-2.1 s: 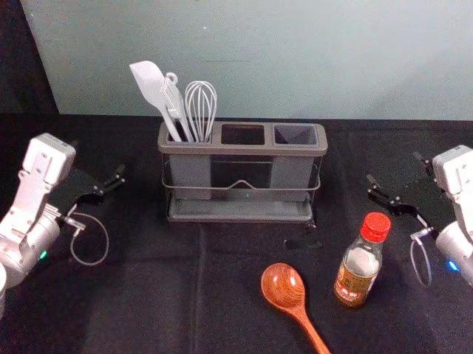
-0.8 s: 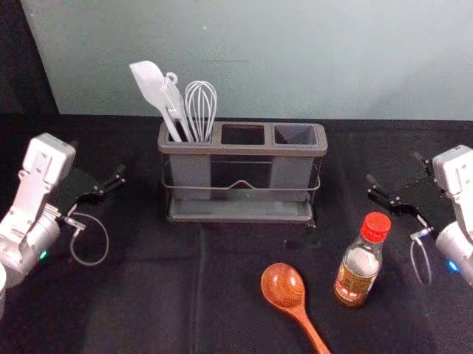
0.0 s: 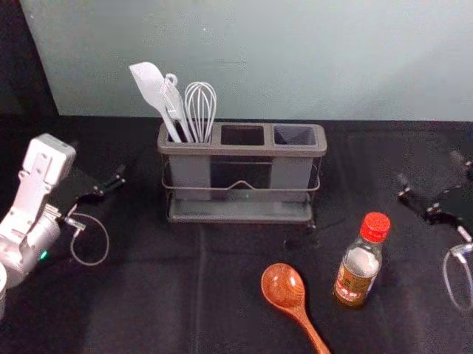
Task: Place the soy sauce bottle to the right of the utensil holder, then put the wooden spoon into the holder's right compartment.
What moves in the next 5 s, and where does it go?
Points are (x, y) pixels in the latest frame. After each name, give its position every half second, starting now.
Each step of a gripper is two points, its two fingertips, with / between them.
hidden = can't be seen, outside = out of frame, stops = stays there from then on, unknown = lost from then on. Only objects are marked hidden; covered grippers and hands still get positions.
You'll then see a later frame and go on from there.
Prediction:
soy sauce bottle with red cap: (361, 263) (361, 263) (361, 263) (361, 263) (361, 263) (362, 263) (363, 239) (364, 215) (362, 193) (352, 182) (346, 175)
robot's right gripper: (401, 181)/(452, 158) (420, 176)/(472, 158) (367, 218)/(412, 192) (343, 233)/(387, 206) (344, 229)/(379, 208) (354, 225)/(371, 214) (363, 208)/(380, 197) (367, 177)/(384, 168) (354, 154)/(371, 146) (346, 143)/(362, 137) (342, 136)/(358, 130)

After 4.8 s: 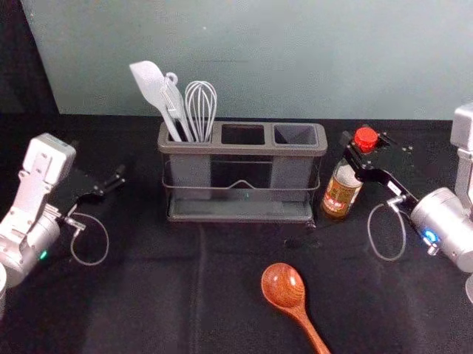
soy sauce bottle with red cap: (348, 176) (344, 173) (338, 175) stops
robot's right gripper: (344, 138)/(360, 132) (339, 136)/(355, 131) (335, 138)/(358, 129) (337, 123)/(381, 106) (327, 115)/(375, 90) (319, 133)/(367, 102) (301, 182)/(345, 146) (288, 253)/(324, 215) (277, 279)/(312, 245) (278, 278)/(313, 243) (276, 293)/(313, 258)

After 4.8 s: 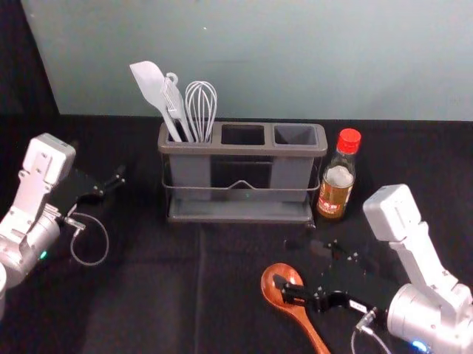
wooden spoon: (296, 308) (296, 308) (296, 308) (296, 308) (296, 308) (296, 308) (319, 296) (335, 261) (347, 220) (350, 195) (347, 180)
robot's right gripper: (277, 284)/(313, 249) (275, 297)/(312, 266) (264, 290)/(302, 263) (260, 294)/(300, 268) (258, 299)/(298, 274) (261, 298)/(294, 276) (277, 280)/(311, 256) (307, 236)/(344, 207) (312, 181)/(362, 147) stops

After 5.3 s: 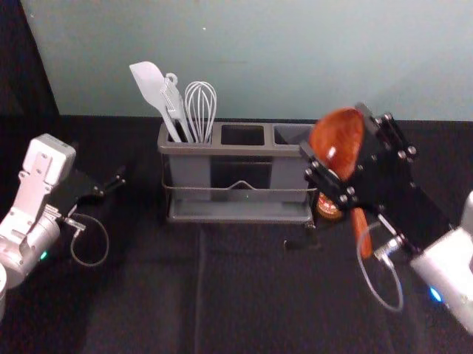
wooden spoon: (346, 171) (309, 116) (293, 81) (285, 60) (284, 69) (287, 98) (292, 119) (290, 125) (283, 128) stops
robot's right gripper: (302, 146)/(352, 110) (269, 88)/(311, 54) (254, 60)/(293, 27) (245, 32)/outside (251, 41)/(292, 13) (257, 72)/(297, 49) (266, 91)/(305, 70) (270, 81)/(319, 59) (325, 43)/(381, 21) (392, 71)/(452, 53) (394, 136)/(447, 119)

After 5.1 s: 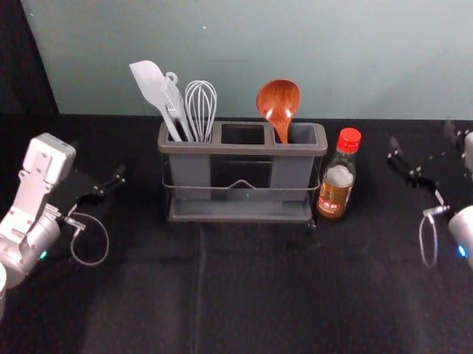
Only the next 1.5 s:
robot's right gripper: (392, 146)/(443, 129) (371, 180)/(416, 157) (372, 172)/(418, 149) (374, 171)/(420, 147)

